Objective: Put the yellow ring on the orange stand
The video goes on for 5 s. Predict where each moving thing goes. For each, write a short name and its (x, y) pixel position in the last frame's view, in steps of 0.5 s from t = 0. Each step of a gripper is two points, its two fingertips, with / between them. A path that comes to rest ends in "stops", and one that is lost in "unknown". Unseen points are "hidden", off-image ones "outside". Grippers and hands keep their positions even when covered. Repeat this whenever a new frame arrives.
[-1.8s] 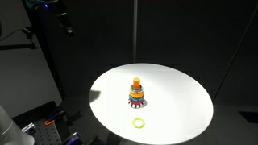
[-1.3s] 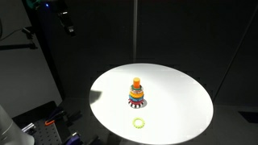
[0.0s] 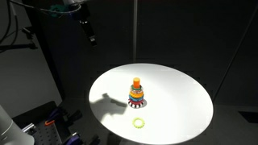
gripper: (95, 46)/(92, 42) (101, 55)/(96, 49) (102, 56)/(96, 51) (101, 57)/(96, 51) (107, 61)/(102, 54) (115, 67)/(110, 60) (125, 76)/(118, 68) (132, 90)/(123, 80) (137, 102)/(126, 91) (140, 103)/(129, 93) (141, 114)/(131, 102)

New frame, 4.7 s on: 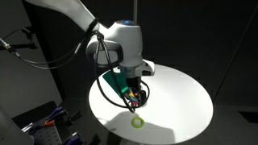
yellow ring: (138, 123) (138, 123) (138, 123) (138, 123) (138, 123) (138, 123) (138, 123) (138, 125) (139, 117) (141, 104) (142, 89)
gripper: (140, 106)/(129, 95) (142, 118)/(132, 106) (143, 120)/(133, 109) (145, 122)/(135, 111) (145, 124)/(135, 114) (146, 126)/(135, 115) (146, 126)/(135, 116) (144, 125)/(136, 117) (146, 123)/(138, 115) (150, 109)/(142, 102) (150, 92)/(141, 86)

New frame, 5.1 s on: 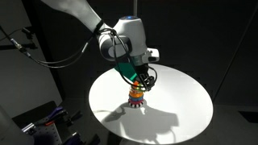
yellow ring: (142, 87) (140, 77) (137, 77) (137, 77) (136, 78) (135, 79) (134, 80) (134, 85) stops
gripper: (149, 90)/(141, 84) (147, 79)/(139, 73) (144, 79)/(137, 73) (144, 82)/(137, 75) (141, 81)/(135, 75) (140, 82)/(134, 76) (141, 83)/(133, 75) (140, 82)/(131, 74) (136, 82)/(127, 73) (127, 77)/(118, 70) (112, 69)/(105, 63)

